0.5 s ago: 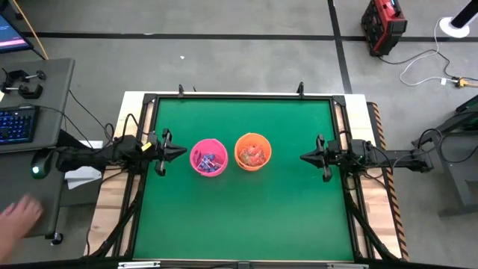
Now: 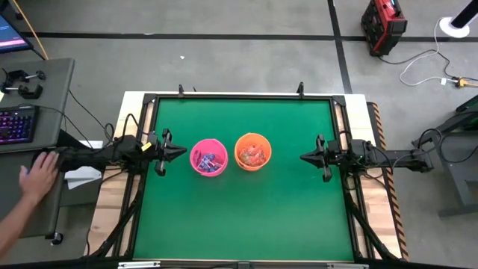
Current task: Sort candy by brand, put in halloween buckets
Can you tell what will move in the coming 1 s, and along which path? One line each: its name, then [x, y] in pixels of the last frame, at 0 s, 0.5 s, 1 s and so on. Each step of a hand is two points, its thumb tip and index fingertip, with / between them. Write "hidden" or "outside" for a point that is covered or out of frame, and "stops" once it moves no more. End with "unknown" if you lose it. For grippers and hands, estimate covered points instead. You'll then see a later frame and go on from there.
human hand: [22, 167]/[44, 152] [36, 152]/[49, 150] [35, 154]/[49, 150]

